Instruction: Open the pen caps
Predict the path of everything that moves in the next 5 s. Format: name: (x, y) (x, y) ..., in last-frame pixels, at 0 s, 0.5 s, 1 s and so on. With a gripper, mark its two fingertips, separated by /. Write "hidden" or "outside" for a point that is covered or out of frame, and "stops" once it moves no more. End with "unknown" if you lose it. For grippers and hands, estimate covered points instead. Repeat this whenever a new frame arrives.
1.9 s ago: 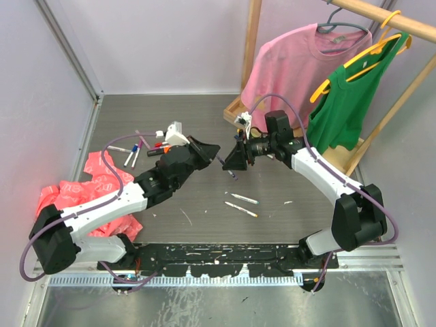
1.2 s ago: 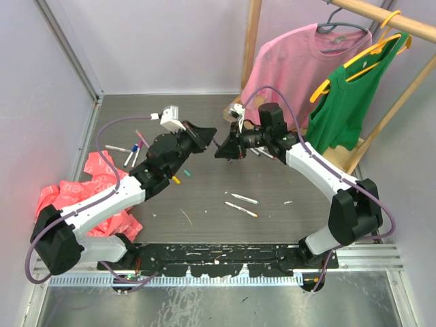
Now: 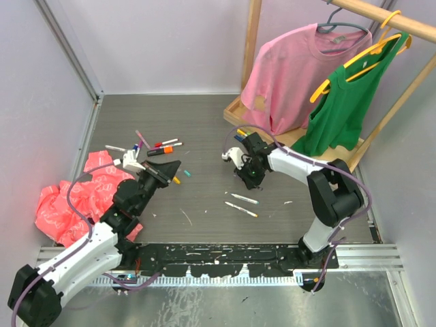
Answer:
robot's left gripper: (177, 162)/(178, 161) (175, 170)/(175, 170) (176, 173)/(177, 172) (180, 177)/(181, 177) (188, 174)/(189, 173) (199, 165)/(200, 164) (195, 167)/(196, 166) (194, 168)/(196, 167) (193, 169)/(197, 167) (189, 162)/(194, 159) (175, 182)/(191, 179)
robot's right gripper: (249, 188)/(250, 186) (250, 192)/(251, 190) (250, 193)/(252, 190) (248, 188)/(250, 185) (247, 182)/(249, 179) (247, 181)/(249, 178) (247, 181)/(249, 178) (247, 181)/(249, 178) (247, 181)/(249, 178) (247, 180)/(249, 176) (243, 167)/(249, 159)

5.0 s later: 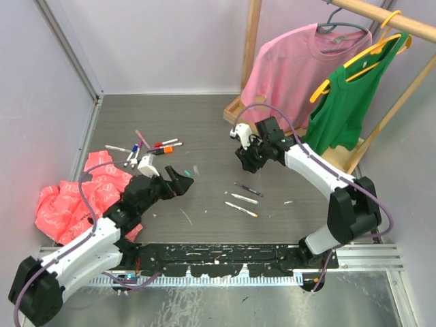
white marker with blue tip: hidden (249, 146) (249, 146) (249, 147) (247, 148) (240, 154) (238, 157) (236, 156) (227, 151) (222, 163) (221, 166)
blue marker cap: hidden hidden hidden (238, 138) (236, 139) (228, 146) (225, 149) (224, 148) (214, 141) (208, 152) (206, 154)
robot's left gripper: (175, 183)/(192, 179) (173, 181)/(187, 181) (174, 187)/(188, 186) (175, 188)/(189, 187) (175, 188)/(189, 187) (175, 188)/(189, 187) (176, 189)/(190, 187) (179, 188)/(192, 187) (185, 179)/(194, 181) (187, 160)/(197, 161) (201, 154)/(210, 152)
robot's right gripper: (244, 168)/(249, 160) (240, 150)/(245, 144) (250, 147)/(253, 143) (251, 149)/(254, 147) (251, 151)/(252, 150) (242, 159)/(244, 156) (240, 160)/(243, 156) (240, 160)/(241, 158) (229, 153)/(230, 152) (225, 167)/(225, 166) (223, 170)/(223, 168)

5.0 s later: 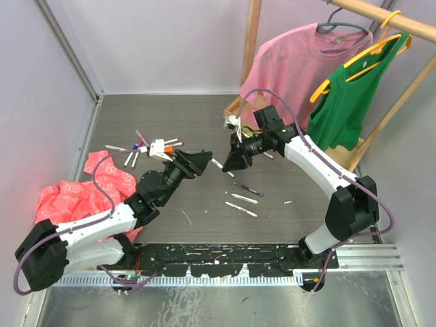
white marker with blue tip: (221, 166) (220, 167) (220, 166) (222, 166) (228, 168) (242, 172) (253, 180) (254, 182) stops
blue marker cap: (206, 154) hidden hidden hidden (177, 119) (179, 145) (185, 166) (188, 168) hidden (200, 169) (207, 165)
robot's left gripper: (202, 153)/(210, 152) (209, 152)/(209, 152) (214, 154)/(215, 154) (209, 141)/(210, 141) (168, 95)/(169, 95) (178, 152)/(179, 151) (185, 164)/(185, 163) (188, 164)/(189, 163) (193, 165)/(194, 164) (200, 166)/(201, 165) (206, 164)/(207, 164)
robot's right gripper: (222, 170)/(223, 168) (222, 171)/(222, 169) (220, 173)/(221, 169) (217, 165)/(217, 163) (223, 172)/(224, 170) (246, 173)/(247, 171) (253, 183)/(254, 181) (253, 185)/(254, 182) (253, 185)/(255, 182) (251, 180)/(254, 176) (251, 173)/(254, 168)

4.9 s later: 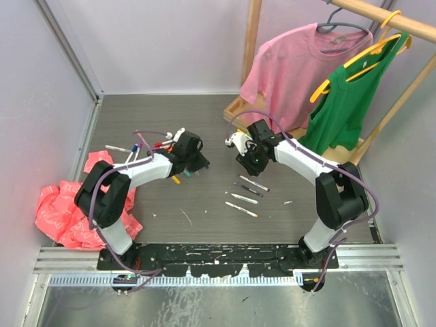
white marker with magenta tip: hidden hidden hidden (262, 151) (262, 151) (261, 152) (260, 153) (258, 154) (255, 156) (248, 157) (234, 150)
magenta marker cap: hidden hidden hidden (249, 143) (249, 143) (248, 143) (248, 144) (247, 145) (244, 147) (237, 147) (222, 136)
robot's left gripper: (206, 164)/(207, 163) (205, 166)/(207, 164) (203, 167)/(208, 164) (201, 156)/(209, 153) (192, 178)/(205, 177) (188, 179)/(200, 180) (186, 180)/(199, 181) (186, 179)/(199, 180) (187, 180)/(200, 181) (192, 177)/(202, 178) (195, 159)/(201, 163)
robot's right gripper: (251, 174)/(254, 169) (252, 169)/(256, 163) (252, 169)/(257, 163) (260, 160)/(266, 154) (259, 156)/(264, 151) (263, 153)/(268, 149) (264, 155)/(266, 154) (261, 159)/(263, 157) (259, 159)/(259, 159) (250, 159)/(251, 159) (237, 155)/(238, 154)

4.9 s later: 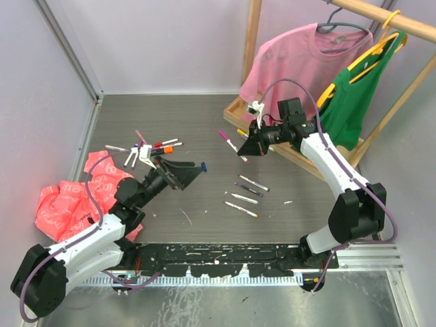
white marker with magenta tip: (235, 149) (229, 161) (226, 165) (226, 166) (227, 168) (229, 170) (226, 169) (230, 169) (237, 167) (254, 168) (262, 172)
magenta marker cap: (223, 135) (216, 147) (213, 150) (213, 151) (213, 153) (216, 155) (215, 154) (193, 139) (177, 131) hidden (215, 163)
robot's left gripper: (194, 163)/(201, 167) (204, 152)/(213, 153) (211, 149)/(218, 148) (215, 151)/(215, 150) (216, 152)/(216, 151) (220, 154)/(220, 154) (217, 151)/(217, 151) (179, 105)/(179, 105) (180, 129)/(181, 128) (201, 161)/(202, 161) (210, 160)/(211, 160)
robot's right gripper: (238, 153)/(239, 152) (232, 164)/(232, 163) (229, 167)/(229, 167) (227, 169)/(227, 168) (226, 173)/(227, 168) (224, 173)/(224, 170) (222, 170)/(222, 169) (222, 175)/(222, 174) (236, 170)/(237, 168) (260, 169)/(261, 167) (262, 173)/(263, 172)

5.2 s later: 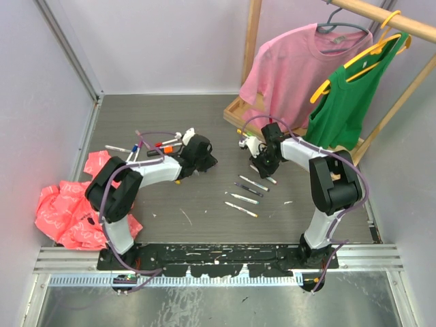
robot's left gripper: (214, 162)/(215, 161) (215, 162)/(216, 161) (213, 163)/(216, 161) (211, 161)/(218, 157) (203, 172)/(216, 171) (183, 179)/(197, 184) (175, 183)/(187, 188) (176, 187)/(188, 190) (177, 188)/(189, 191) stops
robot's right gripper: (262, 176)/(263, 175) (259, 177)/(260, 176) (258, 179)/(260, 176) (258, 179)/(260, 176) (257, 170)/(260, 166) (254, 155)/(260, 148) (252, 149)/(258, 142) stops

